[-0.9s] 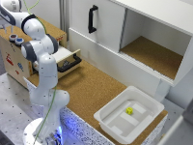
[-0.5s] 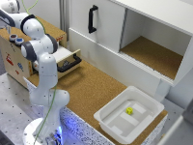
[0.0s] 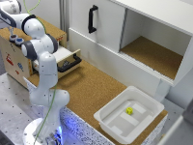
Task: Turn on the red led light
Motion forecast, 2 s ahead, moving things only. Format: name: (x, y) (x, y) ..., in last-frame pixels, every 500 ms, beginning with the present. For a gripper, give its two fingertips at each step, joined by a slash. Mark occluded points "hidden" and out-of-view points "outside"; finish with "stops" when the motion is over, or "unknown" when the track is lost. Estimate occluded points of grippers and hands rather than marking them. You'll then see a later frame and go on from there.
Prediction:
gripper: (13, 30)/(13, 30) (12, 31)/(12, 31) (12, 24)/(11, 24) (26, 23)/(16, 25) (38, 23)/(28, 26)

